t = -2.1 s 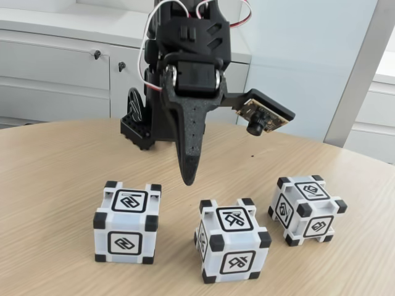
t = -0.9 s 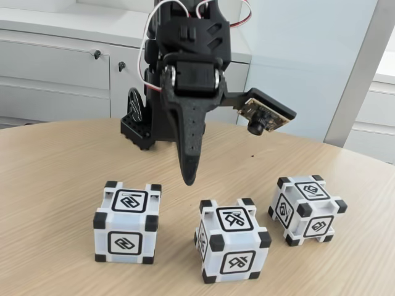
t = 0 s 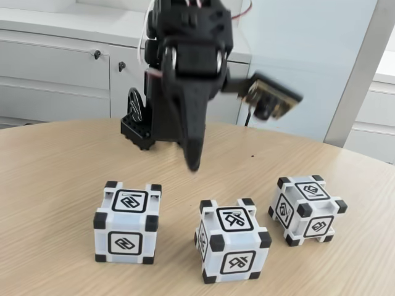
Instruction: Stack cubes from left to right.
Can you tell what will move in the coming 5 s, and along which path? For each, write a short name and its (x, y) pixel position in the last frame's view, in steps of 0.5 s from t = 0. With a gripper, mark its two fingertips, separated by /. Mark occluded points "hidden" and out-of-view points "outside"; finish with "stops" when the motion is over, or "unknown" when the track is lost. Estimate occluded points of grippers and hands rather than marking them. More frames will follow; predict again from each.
white cube with diamond and hook symbol: (307, 210) (307, 210) (307, 210) (307, 210) (307, 210) (307, 205) (307, 179) (307, 154) (287, 129) (190, 105) (128, 102)
black robot gripper: (194, 171)/(192, 165) (214, 112)/(210, 107) (270, 143)/(248, 124) (327, 174)/(286, 140) (349, 209)/(301, 159) (326, 234)/(285, 174) (326, 203)/(288, 153) (326, 172)/(291, 133) (304, 142)/(277, 114) (194, 118)/(193, 99) (124, 116)/(139, 100)

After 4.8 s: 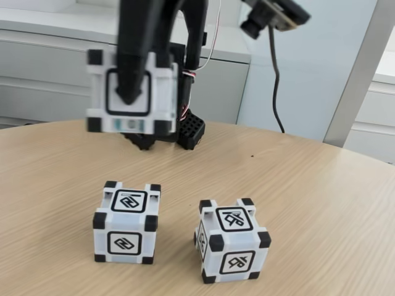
white cube with diamond and hook symbol: (131, 91) (122, 119) (113, 146) (114, 152) (115, 158) (116, 165) (115, 165) (116, 164) (120, 179) (122, 183) (122, 183)
black robot gripper: (128, 103)/(143, 90) (118, 135)/(134, 114) (108, 167)/(125, 138) (109, 175)/(125, 143) (110, 183)/(125, 149) (112, 191)/(125, 154) (111, 192)/(125, 155) (112, 191)/(125, 154) (113, 194)/(127, 152) (120, 199)/(131, 146) (185, 152)/(178, 116)

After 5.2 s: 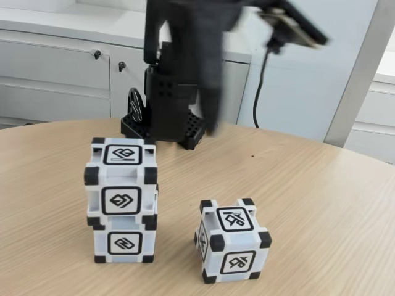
white cube with crossed loops symbol: (232, 240) (232, 240) (228, 242) (222, 245) (217, 247) (221, 256) (227, 266) (230, 271) (230, 271) (227, 270) (220, 269)
black robot gripper: (210, 133)/(196, 104) (321, 138)/(264, 117) (322, 169)/(261, 137) (295, 206)/(240, 157) (268, 243)/(220, 177) (277, 263)/(213, 199) (295, 278)/(211, 221) (301, 283)/(205, 233) (290, 282)/(192, 238) (276, 286)/(187, 243) (263, 290)/(188, 242)

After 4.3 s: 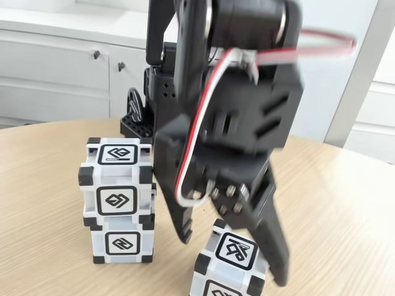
white cube with crossed loops symbol: (230, 271) (223, 270) (216, 269) (209, 268) (234, 276) (253, 234) (246, 62) (112, 46) (118, 57) (95, 86) (104, 91)
black robot gripper: (281, 285)/(186, 243) (268, 289)/(188, 243) (255, 292)/(189, 242) (241, 295)/(191, 242) (266, 295)/(216, 252) (285, 260)/(234, 212) (265, 80)/(233, 65) (107, 52)/(127, 43) (115, 86)/(130, 65) (88, 114)/(113, 89) (97, 120)/(119, 94)

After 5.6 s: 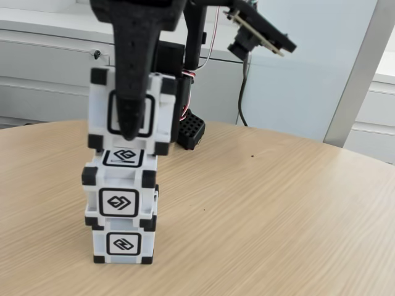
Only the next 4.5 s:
white cube with crossed loops symbol: (133, 111) (138, 116) (139, 123) (138, 126) stops
black robot gripper: (129, 139)/(140, 109) (136, 147)/(146, 115) (139, 153)/(147, 117) (137, 126)/(146, 94) outside outside outside outside outside (220, 170)/(217, 165)

